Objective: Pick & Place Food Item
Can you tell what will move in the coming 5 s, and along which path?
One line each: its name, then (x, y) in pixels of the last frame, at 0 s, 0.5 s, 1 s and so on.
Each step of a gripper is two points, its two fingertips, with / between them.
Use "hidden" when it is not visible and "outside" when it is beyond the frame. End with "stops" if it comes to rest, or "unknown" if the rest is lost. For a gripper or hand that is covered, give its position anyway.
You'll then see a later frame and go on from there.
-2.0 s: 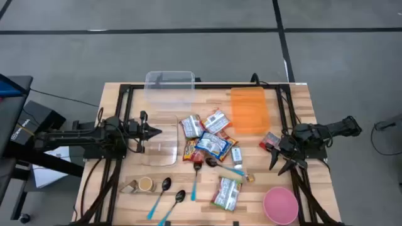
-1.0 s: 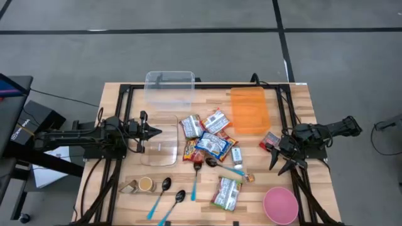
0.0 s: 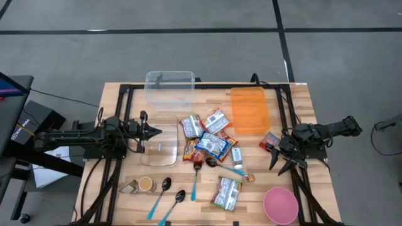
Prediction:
robot's left gripper: (162, 132)/(162, 132) (162, 132)/(162, 132) (153, 116)/(153, 116) (141, 95)/(141, 96) (141, 93)/(141, 93) (140, 92)/(140, 92) (139, 93)/(139, 93) (134, 77)/(133, 86) (164, 71)/(167, 88) (195, 86)/(198, 103) (222, 117)/(221, 132)
robot's right gripper: (278, 175)/(270, 170) (278, 175)/(270, 170) (278, 175)/(270, 170) (267, 158)/(261, 150) (264, 135)/(260, 127) (302, 99)/(295, 93) (300, 94)/(295, 90) (298, 84)/(295, 80) (291, 85)/(289, 81) stops

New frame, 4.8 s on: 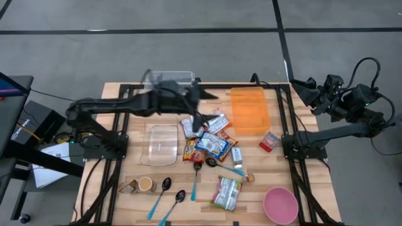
blue snack bag: (212, 145) (212, 145) (212, 145) (212, 145) (212, 144) (212, 144) (210, 132) (204, 106) (194, 90) (181, 91) (168, 92)
robot's left gripper: (220, 101)/(221, 118) (222, 137)/(219, 151) (212, 138)/(209, 149) (213, 138)/(211, 148) (212, 142)/(210, 147) (211, 145)/(211, 145) (215, 138)/(215, 138) (211, 109)/(211, 109) (183, 80)/(183, 80) (166, 78)/(166, 78) (161, 86)/(161, 86)

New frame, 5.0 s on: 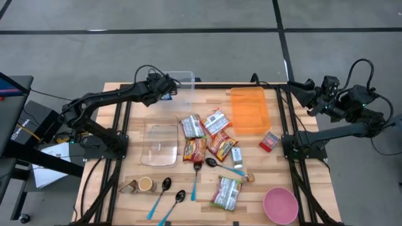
robot's left gripper: (161, 86)/(161, 86) (160, 89)/(160, 89) (160, 89)/(160, 89) (158, 88)/(163, 88) (174, 75)/(180, 76) (181, 96)/(181, 102) (182, 99)/(182, 105) (182, 105)/(179, 120) (161, 150)/(157, 165) (148, 183)/(139, 200) (148, 177)/(145, 194)

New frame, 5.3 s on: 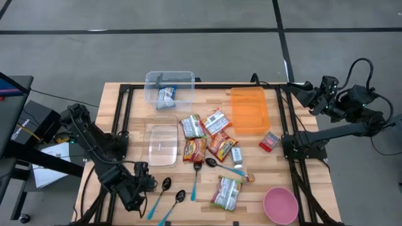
spice jar with tan lid: (147, 185) (147, 185) (147, 185) (147, 185) (147, 185) (149, 187) (153, 184) (159, 155) (158, 143) (157, 130) (157, 127)
robot's left gripper: (150, 180)/(147, 197) (149, 178)/(146, 195) (147, 177)/(144, 193) (147, 178)/(145, 192) (147, 179)/(145, 192) (149, 181)/(146, 194) (155, 173)/(150, 187) (159, 142)/(157, 155) (159, 121)/(158, 133) (157, 121)/(157, 132) (157, 124)/(158, 134)

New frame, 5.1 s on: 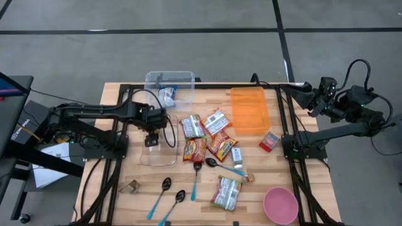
robot's left gripper: (156, 124)/(157, 135) (156, 120)/(158, 130) (155, 122)/(157, 132) (155, 120)/(157, 130) (153, 116)/(156, 129) (155, 113)/(159, 126) (164, 113)/(166, 127) (164, 112)/(165, 127) (167, 124)/(167, 136) (135, 181)/(131, 189) (110, 193)/(108, 204)

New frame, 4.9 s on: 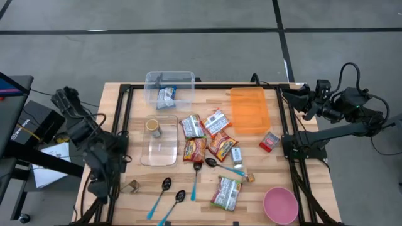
small brown spice bottle: (130, 187) (130, 187) (130, 187) (130, 187) (130, 187) (130, 187) (130, 187) (133, 184) (139, 179) (147, 176) (158, 160)
robot's left gripper: (108, 194)/(105, 204) (116, 183)/(117, 193) (124, 180)/(125, 193) (125, 180)/(128, 193) (124, 180)/(127, 193) (123, 180)/(126, 188) (124, 183)/(124, 183) (129, 182)/(129, 182) (132, 177)/(132, 177) (139, 180)/(139, 180) (154, 161)/(154, 161)

